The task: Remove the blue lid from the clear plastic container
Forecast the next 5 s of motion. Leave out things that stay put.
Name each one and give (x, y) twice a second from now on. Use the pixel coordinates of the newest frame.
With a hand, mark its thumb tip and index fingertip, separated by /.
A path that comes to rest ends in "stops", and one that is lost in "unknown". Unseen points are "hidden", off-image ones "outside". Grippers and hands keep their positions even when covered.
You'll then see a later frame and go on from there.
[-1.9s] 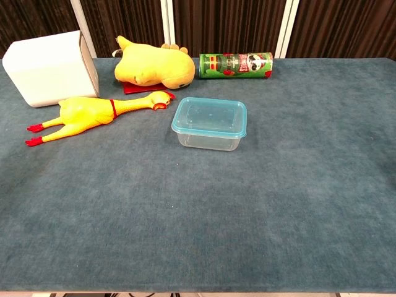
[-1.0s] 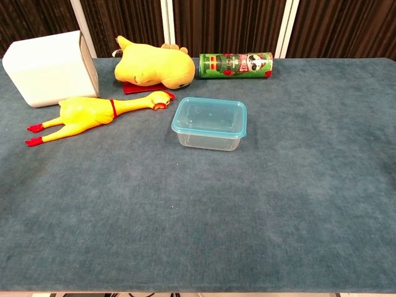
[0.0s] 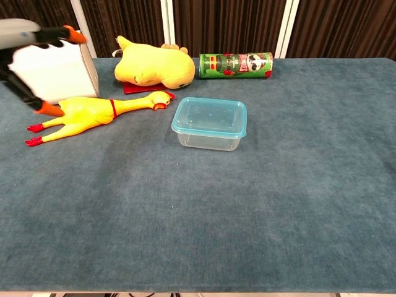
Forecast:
clear plastic container: (209, 126) (209, 126) (209, 126) (209, 126) (209, 126) (213, 128) (212, 129) (208, 132) (216, 139) (223, 154) (227, 159)
blue plastic lid: (210, 117) (210, 117) (210, 117) (210, 117) (210, 117) (213, 118) (212, 120) (209, 123) (217, 129) (224, 144) (228, 150)
left robot hand: (63, 114)/(85, 41) (142, 121)/(160, 63) (181, 131)/(196, 78) (198, 138)/(212, 87) (204, 143)/(217, 93) (210, 147)/(220, 98) (205, 148)/(223, 100) (199, 153)/(224, 103) (206, 160)/(232, 108) (213, 175)/(239, 123) (218, 180)/(244, 129)
right robot hand: outside outside outside outside outside outside outside outside (395, 183)/(385, 104) (361, 199)/(340, 119) (328, 201)/(308, 124)

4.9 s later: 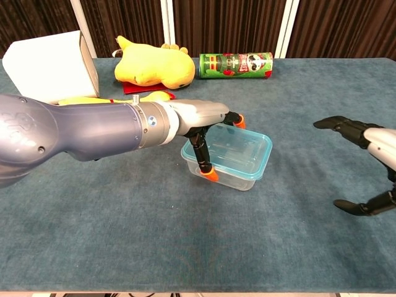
clear plastic container: (226, 159) (230, 159) (235, 159) (237, 160) (237, 159) stops
blue plastic lid: (228, 150) (231, 150) (236, 151) (238, 152) (238, 151) (238, 151) (238, 150) (239, 149) stops
left robot hand: (217, 180)/(243, 129) (223, 181)/(246, 129) (227, 182)/(251, 129) stops
right robot hand: (334, 202)/(314, 124) (302, 197)/(287, 122) (285, 189)/(275, 116) (275, 187)/(268, 114) (270, 183)/(265, 113) (267, 184)/(264, 114) (266, 183)/(263, 113) (265, 181)/(263, 110) (264, 179)/(263, 108) (263, 176)/(262, 103) (262, 172)/(264, 99)

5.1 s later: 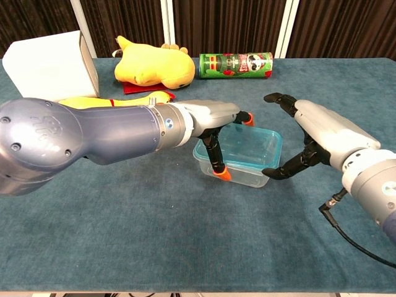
blue plastic lid: (238, 146) (239, 146) (237, 144) (237, 144) (235, 142) (241, 143) (242, 137) (241, 137) (245, 133) (249, 124) (253, 120)
left robot hand: (230, 180)/(252, 126) (230, 179)/(252, 126) (229, 177)/(252, 126) (229, 178)/(253, 128) (228, 176)/(252, 126) (230, 183)/(256, 132) (230, 178)/(256, 126) (227, 178)/(255, 122) (222, 172)/(251, 116) (222, 160)/(251, 101) (217, 142)/(245, 81)
right robot hand: (262, 171)/(264, 98) (261, 172)/(264, 99) (259, 169)/(263, 95) (258, 169)/(262, 94) (255, 166)/(259, 91) (255, 157)/(254, 105) (264, 151)/(263, 130) (272, 152)/(271, 137) (274, 148)/(277, 137) (275, 136)/(281, 129) (276, 131)/(282, 123)

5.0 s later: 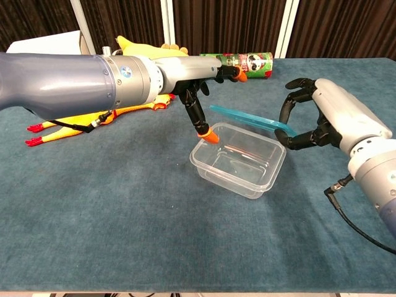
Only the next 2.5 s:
blue plastic lid: (253, 120) (255, 103) (324, 80) (380, 86) (390, 136) (394, 175)
left robot hand: (217, 142)/(245, 81) (215, 135)/(244, 72) (173, 104)/(205, 30) (97, 84)/(133, 2) (14, 79)/(30, 2) outside
right robot hand: (276, 131)/(282, 123) (278, 114)/(284, 108) outside outside outside outside

